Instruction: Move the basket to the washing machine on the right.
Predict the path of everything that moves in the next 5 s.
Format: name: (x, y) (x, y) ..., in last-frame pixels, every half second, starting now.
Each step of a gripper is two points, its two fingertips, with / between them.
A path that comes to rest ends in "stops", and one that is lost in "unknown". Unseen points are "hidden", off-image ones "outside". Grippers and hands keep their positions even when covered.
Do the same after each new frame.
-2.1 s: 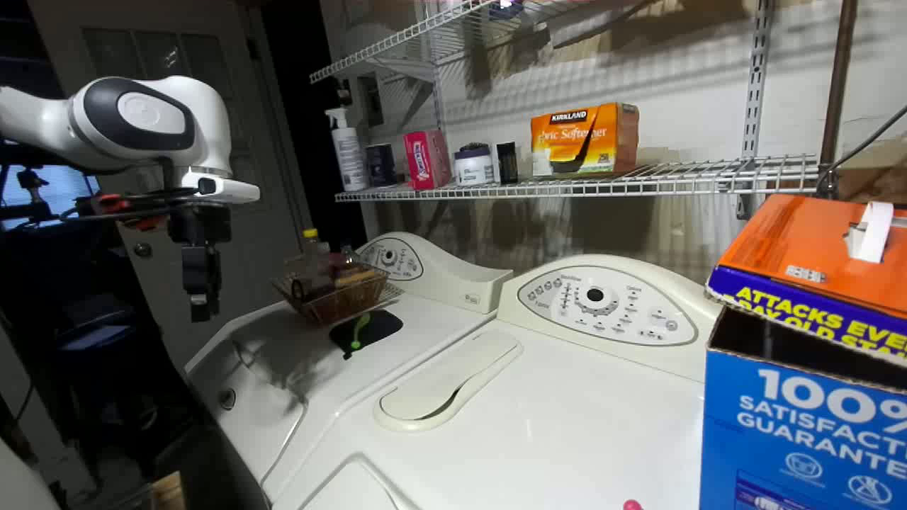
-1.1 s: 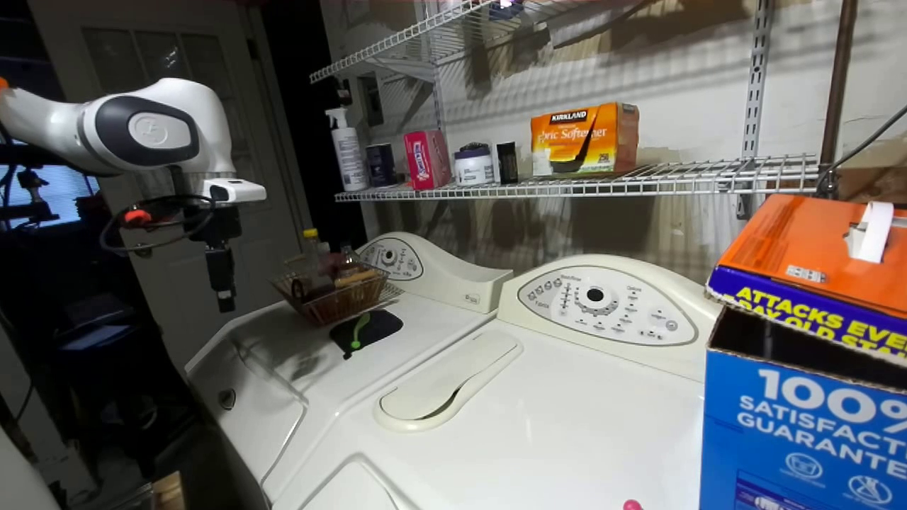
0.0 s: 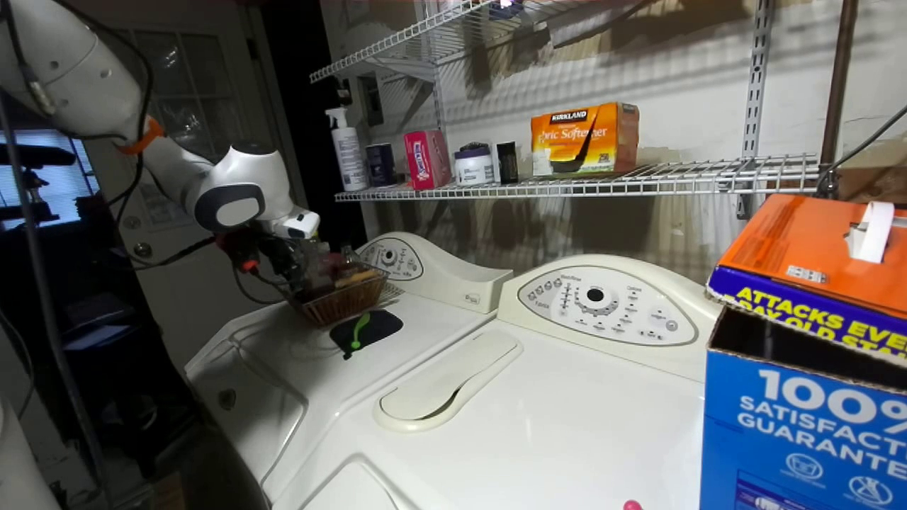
gripper: (298, 293)/(281, 272) (307, 303)/(289, 283) (315, 306)/(298, 285) (319, 313)/(302, 293) (326, 315)/(314, 301) (329, 312)/(320, 300) (325, 309)/(323, 307) stops

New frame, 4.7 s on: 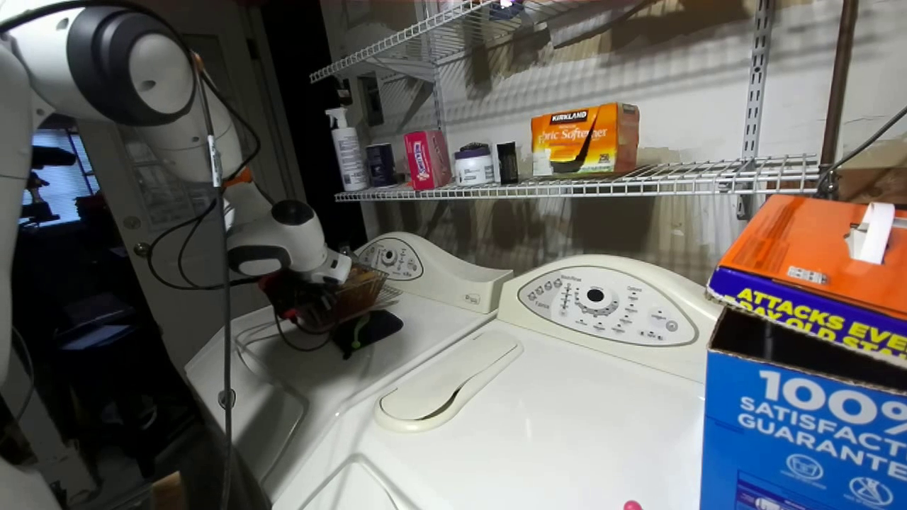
wicker and wire basket with bottles: (330, 295) (329, 293) (327, 291) (327, 285) (331, 279) (356, 280) (383, 289) (388, 299) (393, 310) (400, 322) (411, 321)
gripper: (324, 309)/(323, 307) (322, 309)/(320, 307) (318, 306)/(317, 304) (317, 303)/(316, 301) (319, 295)/(318, 292) (336, 296)/(334, 293) (354, 305)/(353, 303) (361, 323)/(361, 320) (361, 325)/(360, 322) (366, 343)/(365, 340) (375, 344)/(375, 340)

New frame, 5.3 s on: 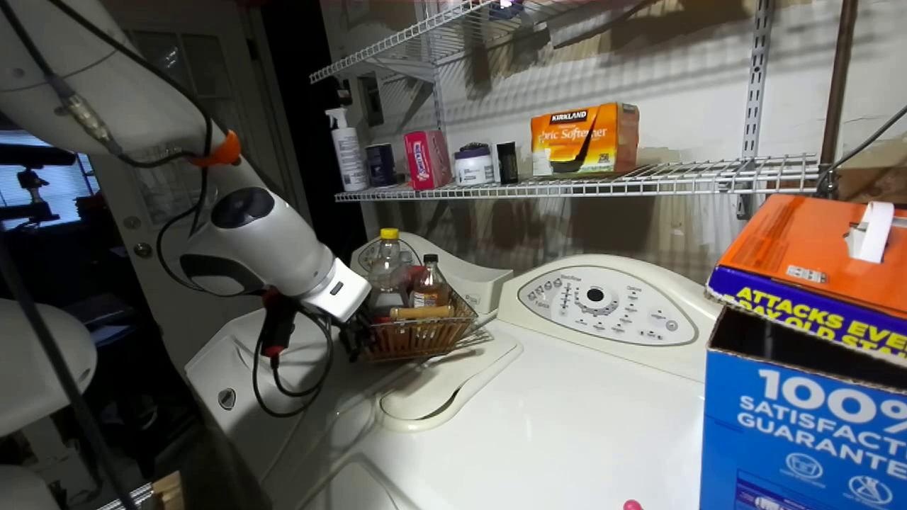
wicker and wire basket with bottles: (414, 320) (435, 320) (469, 335) (503, 351) (536, 366) (556, 378) (551, 380) stops
gripper: (377, 340)/(377, 337) (390, 340)/(390, 336) (407, 345)/(407, 342) (437, 369)/(437, 364) (459, 400)/(461, 394) (472, 408)/(473, 402) (467, 407)/(469, 401) (463, 409)/(465, 403) (474, 407)/(478, 388) (468, 399)/(477, 349) (437, 358)/(445, 311)

